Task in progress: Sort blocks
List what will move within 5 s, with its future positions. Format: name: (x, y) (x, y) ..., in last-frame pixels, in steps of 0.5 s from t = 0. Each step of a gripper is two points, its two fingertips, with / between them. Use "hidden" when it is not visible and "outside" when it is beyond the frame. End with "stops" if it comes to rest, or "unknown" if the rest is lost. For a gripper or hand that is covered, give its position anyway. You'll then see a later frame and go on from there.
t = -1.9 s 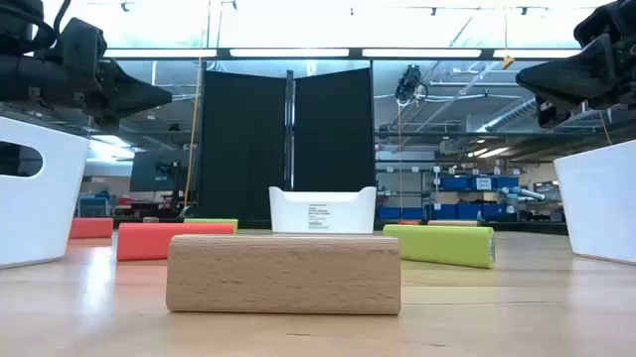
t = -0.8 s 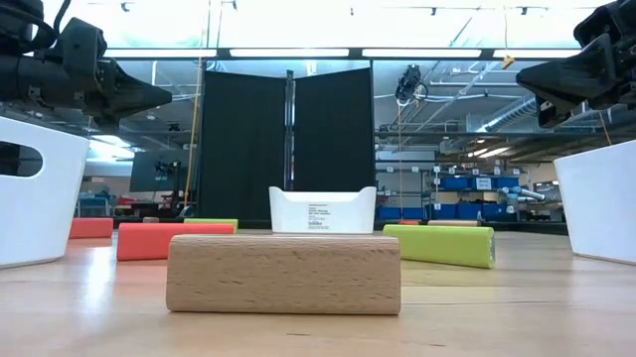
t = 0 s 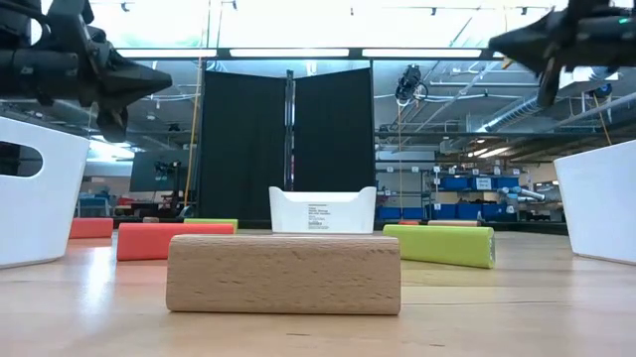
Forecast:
wooden block: (453, 229) (453, 229) (453, 229) (453, 229) (453, 229) (455, 229) (458, 223) (376, 139) (200, 62) (15, 42) hidden
robot's left gripper: (170, 83)/(169, 80) (181, 93)/(181, 90) (193, 125)/(197, 118) (199, 122)/(206, 113) (199, 122)/(206, 112) (201, 119)/(207, 108) (201, 118)/(207, 108) (203, 113)/(209, 102) (210, 91)/(215, 77) (206, 67)/(209, 53) (206, 68)/(209, 53)
robot's right gripper: (486, 46)/(485, 50) (425, 88)/(426, 91) (440, 151)/(443, 151) (449, 200)/(459, 200) (461, 226)/(472, 223) (465, 235)/(473, 233) (460, 238)/(463, 237) (377, 139)/(380, 144) (195, 65)/(200, 74) outside outside

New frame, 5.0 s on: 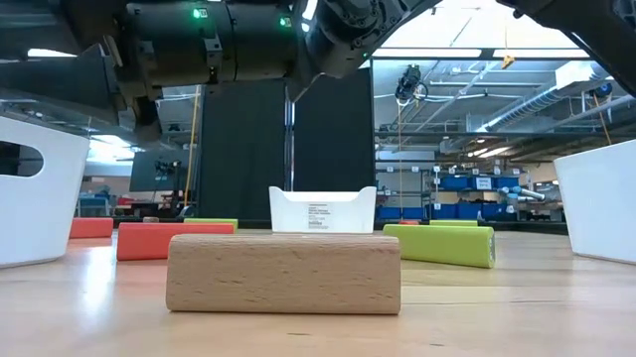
red block: (86, 228) (86, 228) (86, 228) (86, 228) (86, 228) (95, 228) (250, 145) (459, 84) (610, 89) (626, 121) hidden
robot's left gripper: (206, 68)/(209, 53) (201, 97)/(206, 85) (171, 141)/(179, 139) (78, 182)/(86, 189) (61, 221)/(70, 231) (71, 239)/(74, 241) (252, 156)/(255, 153) (471, 92)/(477, 84) outside (624, 128)/outside (509, 56)/(524, 29)
robot's right gripper: outside (227, 64)/(236, 79) (379, 70)/(383, 80) (410, 67)/(414, 78) (407, 57)/(410, 69) (407, 51)/(410, 64) outside/(403, 13) outside outside outside outside

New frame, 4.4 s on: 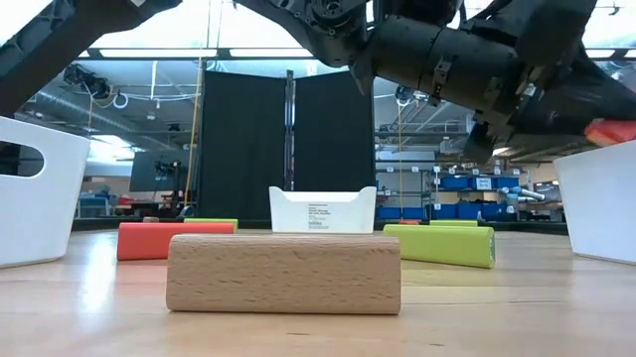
green block: (439, 246) (439, 246) (439, 246) (439, 246) (439, 246) (439, 246) (399, 198) (358, 150) (328, 119) (334, 139) hidden
robot's left gripper: (628, 126)/outside (571, 59)/(599, 23) (316, 54)/(320, 37) (235, 34)/(234, 15) (232, 40)/(231, 21) (232, 42)/(231, 23) (232, 42)/(231, 23) (232, 42)/(231, 22) (232, 43)/(231, 24) (232, 44)/(232, 25) (224, 89)/(229, 72)
robot's right gripper: outside outside outside (401, 98)/(401, 111) (427, 182)/(426, 186) (431, 238)/(434, 234) (426, 261)/(429, 256) (358, 177)/(361, 177) (322, 115)/(326, 116) (322, 149)/(333, 152) (325, 83)/(337, 88)

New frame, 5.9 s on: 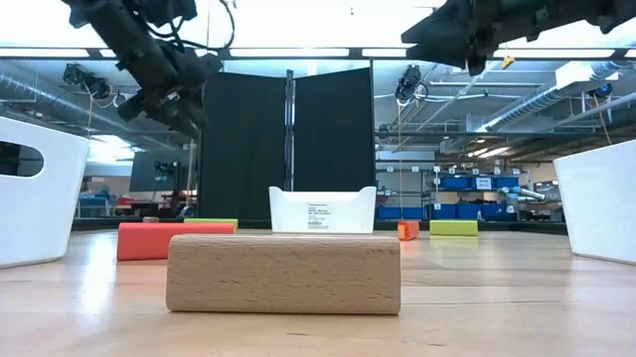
wooden block: (151, 223) (151, 223) (151, 223) (151, 223) (151, 223) (152, 223) (156, 224) (160, 224) (162, 224) (170, 221) (183, 208)
robot's left gripper: (198, 138)/(210, 133) (204, 137)/(214, 135) (157, 160)/(170, 162) (160, 184)/(173, 187) (150, 189)/(164, 193) (138, 216)/(154, 219) (152, 209)/(166, 210) (168, 202)/(169, 207) (171, 221)/(164, 231) (163, 237)/(160, 240) (190, 189)/(189, 190)
robot's right gripper: (401, 42)/(406, 56) (408, 41)/(412, 53) (409, 52)/(417, 60) stops

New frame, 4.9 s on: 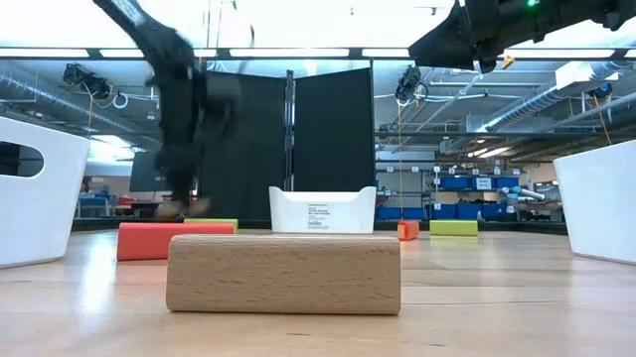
red block: (408, 230) (408, 230) (408, 230) (408, 230) (408, 230) (408, 230) (411, 230) (418, 231) (442, 148) (592, 28) hidden
robot's left gripper: (185, 210)/(184, 212) (128, 95)/(119, 86) outside outside (166, 62)/(161, 49) (188, 65)/(192, 55) (189, 62)/(194, 51) (190, 61)/(195, 51) (200, 70)/(205, 57) (236, 130)/(239, 122) (250, 146)/(250, 140)
robot's right gripper: (408, 54)/(416, 63) (409, 53)/(416, 62) (408, 53)/(416, 63) (420, 123)/(430, 129) (454, 175)/(467, 178) (433, 180)/(428, 178) (423, 215)/(399, 207) (420, 242)/(401, 237) (425, 172)/(419, 172) (600, 11)/(584, 25) outside

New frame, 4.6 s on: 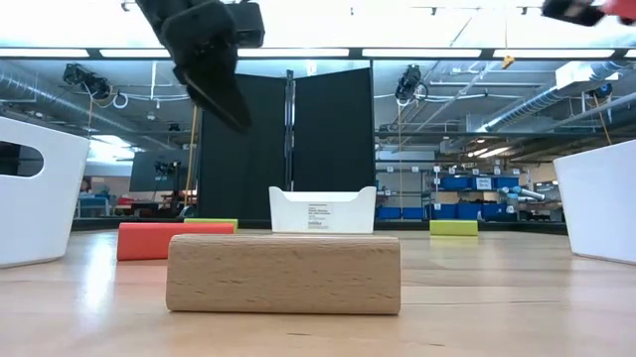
green block: (211, 226) (211, 226) (211, 226) (211, 226) (211, 224) (249, 193) (305, 151) hidden hidden hidden hidden
robot's left gripper: (246, 135)/(247, 127) (251, 146)/(251, 140) (221, 168)/(225, 171) (210, 205)/(208, 209) (209, 234)/(206, 240) (246, 195)/(246, 196) (313, 166)/(315, 167) (307, 144)/(317, 142) outside outside outside
robot's right gripper: outside/(632, 20) outside outside/(610, 57) outside/(564, 20) outside/(552, 19) outside/(543, 22) outside/(526, 15) outside/(519, 12) (467, 5)/(449, 37) (307, 57)/(307, 82) (203, 144)/(216, 153)

